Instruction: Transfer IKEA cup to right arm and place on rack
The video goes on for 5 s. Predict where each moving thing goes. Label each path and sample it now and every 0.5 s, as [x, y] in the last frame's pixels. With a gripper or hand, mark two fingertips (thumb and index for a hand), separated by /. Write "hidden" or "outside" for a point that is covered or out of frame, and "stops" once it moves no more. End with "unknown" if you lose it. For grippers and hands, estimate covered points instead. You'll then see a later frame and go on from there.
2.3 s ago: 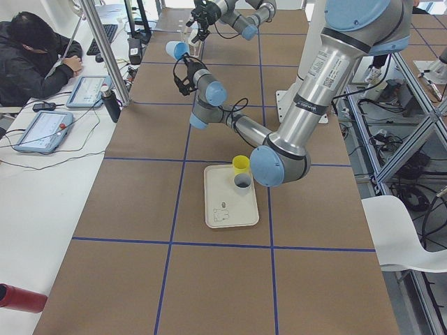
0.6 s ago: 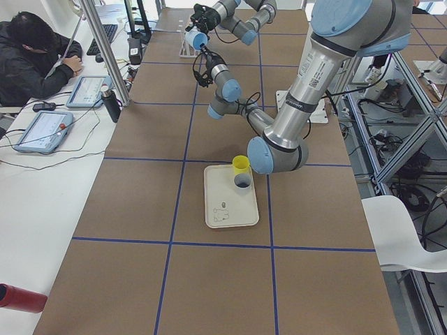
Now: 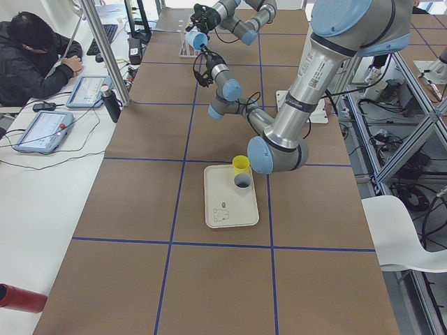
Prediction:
light blue cup: [197, 39] [197, 40] [197, 42] [189, 33] [181, 24] [175, 17] [176, 14] [177, 13] [179, 15] [180, 18] [181, 21]
robot's left gripper: [202, 45]/[202, 45] [203, 45]/[202, 45] [205, 51]/[200, 42] [206, 55]/[198, 42] [203, 63]/[197, 48] [202, 70]/[197, 55] [199, 82]/[196, 64] [198, 90]/[196, 71] [198, 93]/[196, 74] stops
robot's right gripper: [187, 32]/[193, 47] [187, 35]/[191, 47] [187, 38]/[191, 48] [180, 30]/[184, 41] [170, 20]/[173, 28] [167, 10]/[171, 12] [169, 10]/[171, 6] [169, 10]/[172, 5] [171, 14]/[173, 8] [173, 17]/[174, 11] [174, 19]/[175, 11]

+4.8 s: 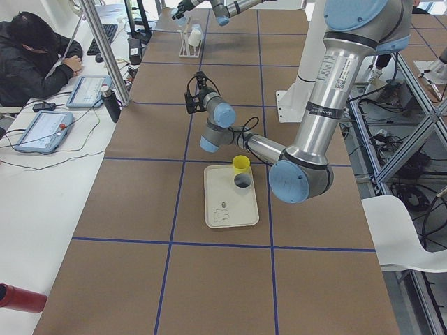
robot's left gripper: [198, 94]/[196, 75] [199, 94]/[196, 75] [193, 99]/[192, 80] [187, 129]/[190, 107] [191, 147]/[196, 125] [182, 167]/[188, 145] [205, 191]/[211, 170] [226, 195]/[231, 175] [240, 198]/[244, 178] [242, 196]/[246, 178] [235, 196]/[239, 179]
robot's right gripper: [173, 18]/[175, 12] [173, 18]/[175, 9] [169, 10]/[171, 3] [172, 5]/[173, 1] [174, 7]/[177, 6] [175, 7]/[177, 7] [174, 7]/[177, 8] [178, 13]/[181, 16] [185, 22]/[188, 26] stops

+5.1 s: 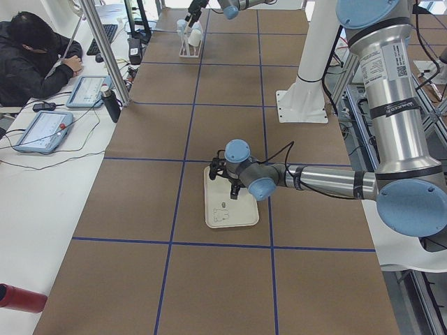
grey cup: [242, 184] [242, 184] [242, 184] [242, 184] [217, 181] [194, 148] [172, 105] [171, 66] [176, 54] [182, 45] [188, 37]
robot's left gripper: [235, 196]/[239, 179] [236, 196]/[240, 180] [239, 194]/[242, 180] [241, 189]/[241, 188] [222, 188]/[222, 188] [187, 155]/[187, 155] [179, 109]/[178, 109] [179, 73]/[178, 73] [183, 55]/[182, 54] [187, 45]/[187, 45] [195, 43]/[195, 42]
robot's right gripper: [187, 22]/[190, 27] [187, 21]/[190, 27] [187, 22]/[190, 27] [187, 22]/[190, 27] [187, 22]/[190, 28] [187, 23]/[190, 28] [185, 24]/[189, 32] [186, 25]/[191, 36] [190, 23]/[195, 38] stops

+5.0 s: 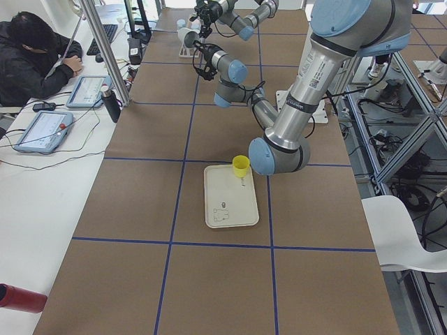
grey cup: [188, 37] [191, 35] [196, 34] [198, 34] [199, 34] [198, 35] [189, 30] [178, 25] [169, 19] [170, 16] [171, 16]
hand (person's right) on the left: [77, 60]/[82, 67] [77, 60]/[82, 67] [77, 60]/[82, 67] [77, 60]/[82, 67] [77, 60]/[82, 67] [77, 60]/[82, 67] [77, 60]/[82, 67] [77, 60]/[82, 67] [77, 60]/[82, 67] [77, 60]/[82, 67] [65, 67]/[68, 73]
robot's left gripper: [195, 43]/[195, 43] [198, 40]/[197, 40] [202, 39]/[202, 39] [204, 38]/[203, 38] [204, 37]/[204, 37] [206, 40]/[200, 35] [209, 45]/[198, 33] [207, 55]/[199, 40] [208, 77]/[204, 60] [211, 82]/[207, 63] [212, 84]/[208, 65]
robot's right gripper: [191, 22]/[196, 39] [192, 24]/[197, 40] [192, 24]/[197, 40] [192, 24]/[197, 40] [191, 25]/[196, 40] [190, 29]/[194, 41] [184, 25]/[187, 36] [172, 20]/[175, 29] [166, 21]/[169, 21] [167, 19]/[169, 14] [168, 20]/[169, 14]

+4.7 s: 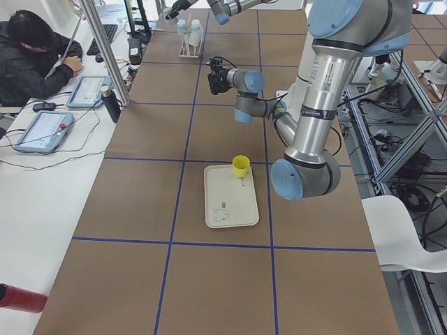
grey cup: [170, 15] [172, 17] [175, 18] [176, 20] [177, 22] [178, 24] [179, 26] stops
hand (person's right) on the left: [77, 60]/[82, 67] [58, 71]/[61, 77] [40, 82]/[41, 87] outside outside outside outside outside outside outside outside
hand (person's left) on the right: [73, 72]/[76, 75] [67, 71]/[71, 76] [62, 70]/[66, 77] stops
robot's left gripper: [211, 83]/[208, 64] [212, 84]/[208, 66] [212, 85]/[208, 66] [213, 86]/[208, 68] [213, 87]/[208, 69] [213, 87]/[209, 68] [213, 86]/[209, 68] [213, 86]/[209, 67] [215, 86]/[211, 67] [218, 98]/[217, 79] [217, 121]/[217, 103]
robot's right gripper: [167, 19]/[169, 13] [169, 21]/[171, 15] [172, 22]/[174, 16] [173, 23]/[175, 17] [174, 26]/[176, 20] [177, 27]/[178, 21] [177, 27]/[179, 20] [177, 26]/[179, 18] [177, 22]/[178, 15] [179, 15]/[180, 8] [184, 18]/[184, 15]

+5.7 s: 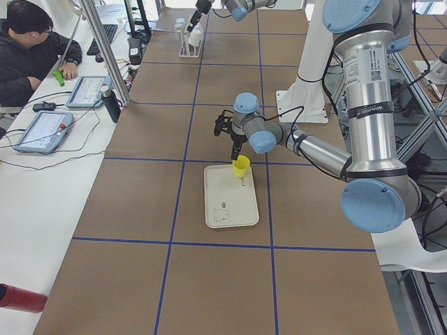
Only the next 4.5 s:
yellow cup: [241, 166] [241, 166] [241, 166] [240, 166] [239, 166] [226, 162] [200, 136] [184, 109] [180, 88] [180, 70]
long stick with green handle: [69, 47] [70, 45] [68, 43] [57, 40] [46, 37] [30, 43] [23, 52] [27, 52] [30, 51] [31, 51]
hand (person's right) on the left: [39, 81]/[41, 84] [57, 71]/[63, 75] [68, 64]/[76, 68] [61, 63]/[69, 68] [54, 61]/[63, 68] [48, 64]/[56, 69] [44, 60]/[50, 64] [49, 62]/[54, 64] [53, 63]/[58, 67] [56, 65]/[61, 69]
robot's left gripper: [234, 158]/[238, 141] [236, 171]/[241, 155] [236, 174]/[240, 160] [237, 173]/[239, 165] [237, 171]/[238, 169] [228, 169]/[228, 168] [200, 144]/[200, 144] [187, 112]/[187, 112] [180, 97]/[180, 97] [181, 77]/[181, 77]
robot's right gripper: [189, 31]/[190, 31] [191, 35]/[192, 35] [191, 35]/[193, 36] [191, 35]/[192, 36] [191, 35]/[193, 36] [191, 35]/[193, 35] [191, 34]/[193, 35] [190, 32]/[194, 37] stops

